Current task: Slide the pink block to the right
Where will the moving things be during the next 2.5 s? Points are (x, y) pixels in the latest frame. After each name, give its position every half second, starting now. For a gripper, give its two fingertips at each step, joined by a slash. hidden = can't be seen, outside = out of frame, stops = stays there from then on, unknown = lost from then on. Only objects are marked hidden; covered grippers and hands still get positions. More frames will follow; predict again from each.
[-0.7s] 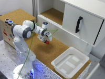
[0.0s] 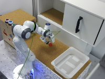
gripper: (50, 41)/(50, 41) (50, 40)/(50, 40) (48, 37)/(47, 36) (49, 38)/(46, 35) stops

